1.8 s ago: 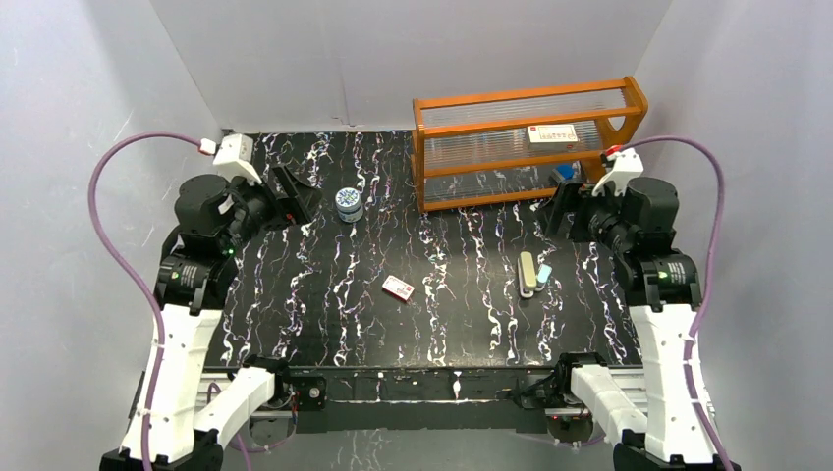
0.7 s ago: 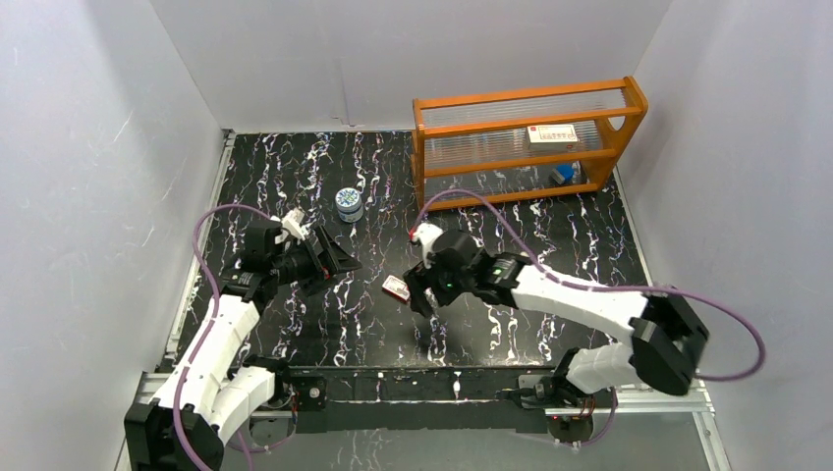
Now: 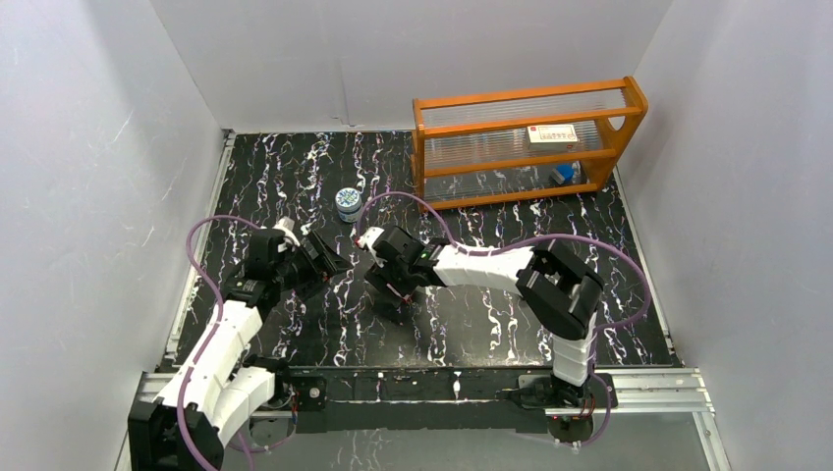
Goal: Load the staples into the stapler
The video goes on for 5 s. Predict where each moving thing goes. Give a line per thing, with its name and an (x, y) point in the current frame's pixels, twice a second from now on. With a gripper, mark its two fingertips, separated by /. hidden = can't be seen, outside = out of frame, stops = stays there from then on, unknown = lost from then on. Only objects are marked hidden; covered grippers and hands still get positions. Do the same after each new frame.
red and white staple box: (398, 288) (398, 288) (397, 300) (392, 310) stops
robot's left gripper: (329, 283)/(351, 264) (326, 283)/(346, 265) (345, 300)/(360, 281) (371, 304)/(375, 294) (374, 303)/(377, 296) (379, 306)/(383, 300) (382, 308)/(386, 302) (378, 314)/(385, 305) (382, 312)/(386, 307) stops
robot's right gripper: (390, 296)/(406, 277) (392, 295)/(402, 280) (395, 306)/(400, 293) (386, 313)/(389, 300) (385, 312)/(388, 299) (389, 315)/(392, 303) (386, 317)/(389, 304) (386, 320)/(391, 294) (398, 318)/(400, 302) (398, 317)/(399, 302) (392, 317)/(395, 295)

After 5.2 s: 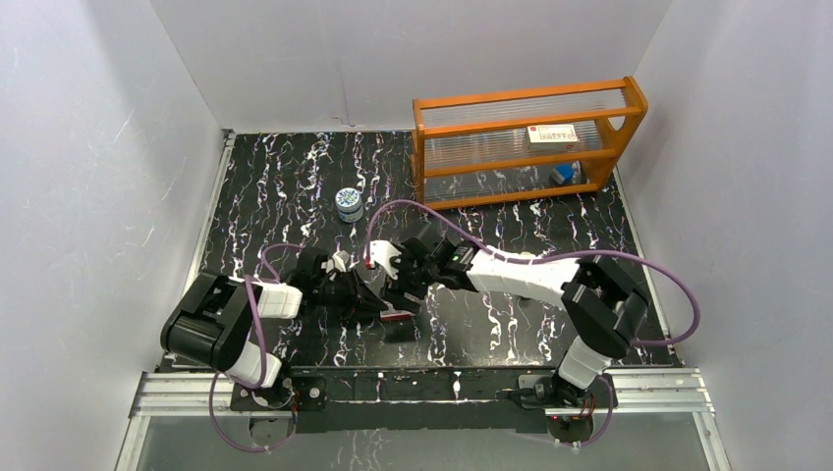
robot's left gripper: (384, 313)/(388, 307) (382, 313)/(386, 308) (382, 313)/(385, 309) (382, 313)/(384, 311) (379, 311)/(381, 309) (377, 311)/(378, 310) (373, 313)/(375, 312) (366, 310)/(372, 307) (356, 297)/(374, 288) (370, 313)/(378, 307) (377, 313)/(380, 310)
robot's right gripper: (394, 307)/(399, 279) (415, 325)/(414, 298) (411, 320)/(410, 302) (411, 316)/(410, 303) (411, 316)/(410, 303) (416, 315)/(414, 302) (426, 317)/(425, 304) (434, 319)/(433, 298) (426, 318)/(426, 288) (416, 323)/(416, 298) (413, 318)/(414, 299)

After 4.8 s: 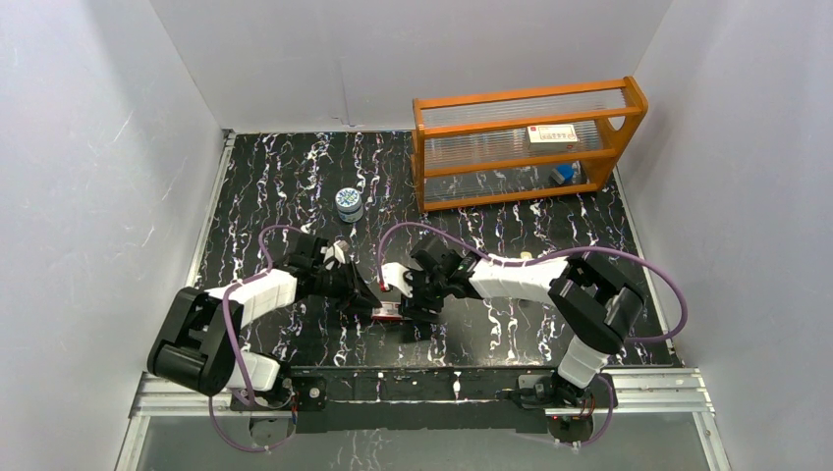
red and white staple box: (387, 312) (382, 307) (377, 302) (374, 299) (374, 299) (374, 299) (374, 299) (374, 288) (375, 276) (376, 265) (376, 265)
inner tray of staples: (407, 312) (410, 311) (412, 309) (414, 308) (415, 308) (415, 308) hidden hidden hidden (420, 275) (420, 275)
robot's left gripper: (376, 310)/(381, 305) (375, 306)/(377, 305) (365, 298)/(369, 295) (343, 296)/(362, 287) (356, 308)/(377, 301) (368, 318)/(383, 314) (367, 311)/(382, 306) (375, 300)/(386, 296) (378, 281)/(388, 277) (375, 285)/(388, 279) (372, 280)/(390, 273)
robot's right gripper: (414, 320)/(414, 297) (414, 314)/(413, 302) (415, 315)/(415, 292) (410, 287)/(422, 267) (423, 301)/(441, 294) (421, 319)/(440, 316) (418, 315)/(437, 312) (419, 304)/(436, 302) (419, 287)/(436, 287) (422, 280)/(444, 278) (495, 248)/(527, 255)

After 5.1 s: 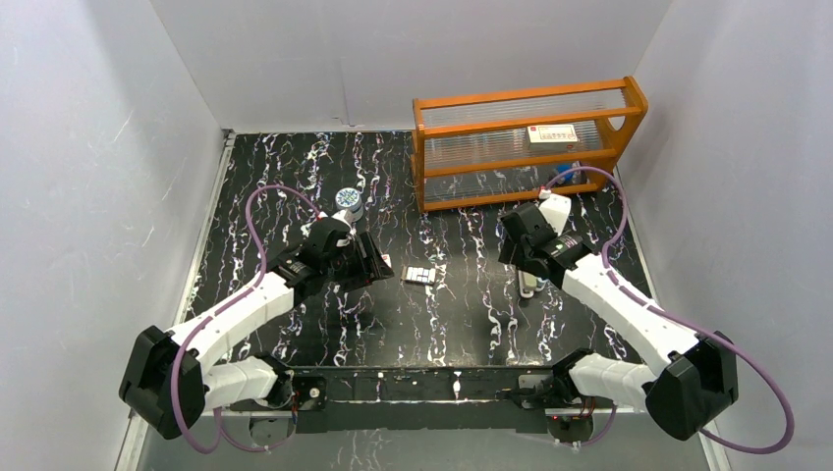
beige and white stapler: (526, 275) (525, 275) (524, 275) (517, 272) (486, 279) (469, 280) (466, 277) (466, 278) (462, 277) (459, 274) (454, 277)
robot's left gripper: (372, 281)/(392, 273) (374, 287)/(399, 277) (379, 292)/(406, 282) (401, 278)/(423, 269) (429, 290)/(454, 278) (454, 306)/(463, 303) (454, 303)/(464, 300) (459, 298)/(463, 297) (449, 302)/(452, 302) (439, 302)/(443, 303) (434, 310)/(438, 311)
robot's right gripper: (512, 255)/(542, 264) (513, 281)/(539, 287) (514, 282)/(535, 286) (518, 278)/(530, 280) (482, 286)/(491, 290) (469, 284)/(476, 289) (467, 284)/(473, 289) (467, 283)/(474, 288) (469, 282)/(477, 287) (476, 267)/(484, 272) (478, 263)/(486, 269)

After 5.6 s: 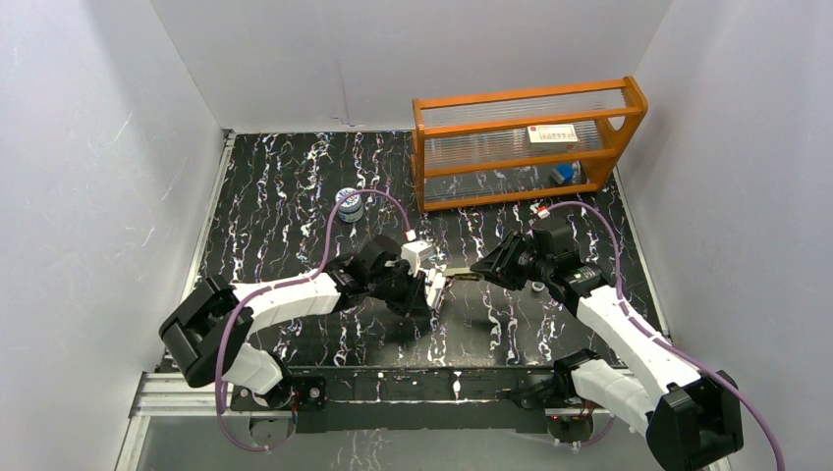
beige and white stapler: (449, 280) (448, 276) (453, 275) (459, 275) (459, 272) (458, 269) (455, 268) (452, 267) (462, 293) (467, 308) (468, 303)
robot's left gripper: (428, 314)/(431, 317) (427, 311)/(431, 313) (438, 300)/(442, 301) (449, 297)/(453, 296) (451, 293)/(455, 293) (434, 296)/(438, 297) (429, 289)/(432, 292) (425, 294)/(428, 297) (424, 295)/(426, 299) (432, 297)/(435, 299) (433, 297)/(437, 298)
robot's right gripper: (473, 267)/(480, 273) (466, 268)/(473, 274) (461, 277)/(467, 283) (450, 283)/(460, 291) (454, 285)/(461, 291) (465, 279)/(473, 284) (469, 263)/(476, 269) (470, 263)/(478, 269) (470, 262)/(479, 268) (470, 256)/(481, 264) (476, 254)/(489, 265)

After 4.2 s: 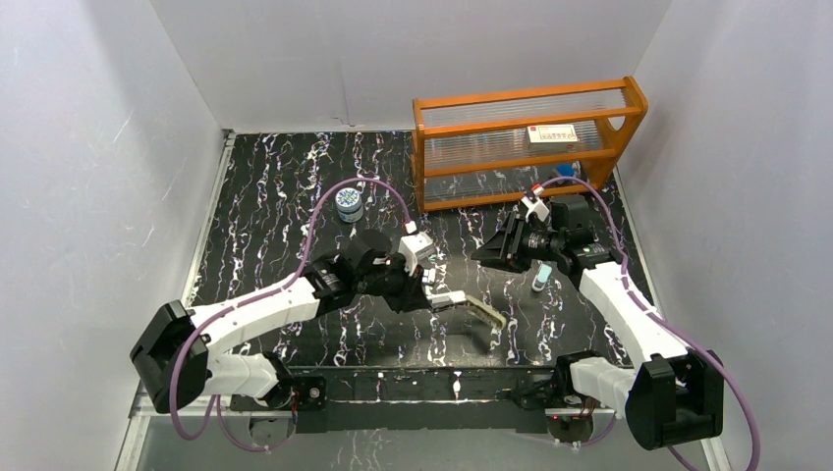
beige and white stapler: (467, 306) (466, 309) (471, 290) (480, 266) (483, 258) (482, 257) (481, 256) (479, 256) (478, 256) (478, 264) (479, 275)
robot's left gripper: (426, 301)/(429, 304) (433, 296)/(436, 299) (440, 287)/(444, 288) (451, 266)/(455, 266) (457, 255)/(461, 256) (455, 258)/(459, 259) (453, 261)/(456, 262) (451, 262)/(455, 263) (452, 263)/(456, 264) (460, 274)/(464, 273) (464, 281)/(467, 279)
robot's right gripper: (472, 255)/(480, 261) (471, 258)/(483, 267) (481, 249)/(493, 264) (497, 241)/(506, 266) (494, 250)/(501, 276) (485, 246)/(493, 267) (483, 242)/(491, 265) (480, 246)/(488, 266) (479, 249)/(486, 266) (485, 250)/(499, 271) (496, 253)/(516, 273)

